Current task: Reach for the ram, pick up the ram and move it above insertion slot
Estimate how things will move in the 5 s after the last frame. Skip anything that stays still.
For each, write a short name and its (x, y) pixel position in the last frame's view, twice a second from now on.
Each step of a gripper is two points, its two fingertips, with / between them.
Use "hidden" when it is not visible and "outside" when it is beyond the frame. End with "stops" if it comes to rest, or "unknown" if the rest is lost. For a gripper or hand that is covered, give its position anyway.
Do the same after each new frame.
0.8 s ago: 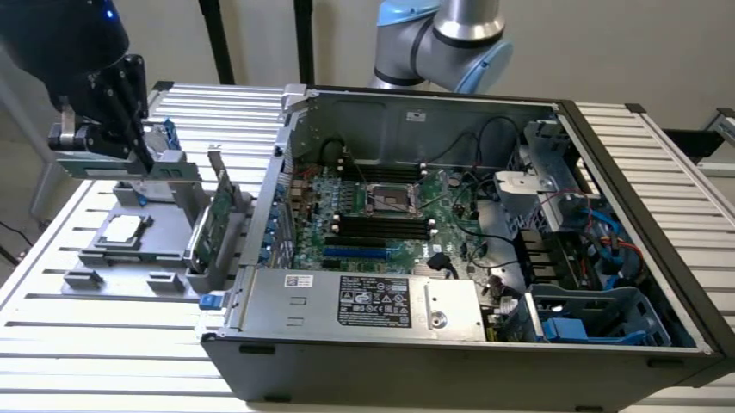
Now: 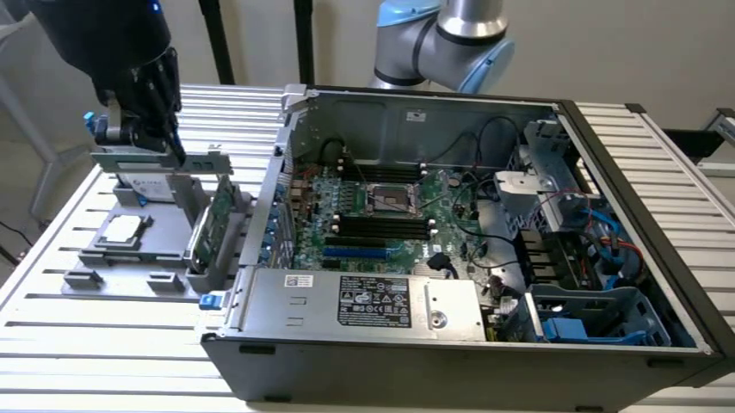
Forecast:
green RAM stick: (162, 163) (183, 162) (204, 160) (225, 159) (246, 158) (267, 157) (287, 156) (308, 155) (328, 154) (343, 151) (356, 149)
gripper: (186, 161)/(185, 164) (207, 159)/(207, 161) (228, 157)/(228, 159) (251, 157)/(250, 159) (273, 158)/(273, 160) (296, 159)/(296, 161) (318, 159)/(318, 161) (337, 157)/(337, 159) (352, 154)/(353, 156) (366, 151)/(367, 153) (379, 148)/(379, 150)

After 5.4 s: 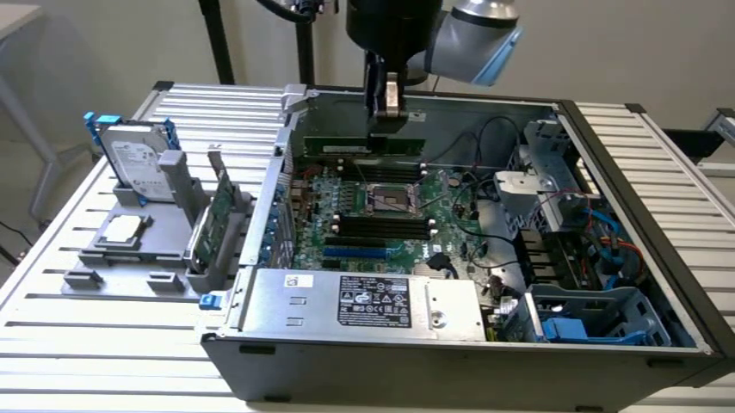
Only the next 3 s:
green RAM stick: (364, 147) (373, 145) (378, 143) (383, 140) stops
gripper: (386, 146)/(387, 148) (394, 144)/(394, 146) (400, 142)/(401, 144) (403, 140)/(404, 142) stops

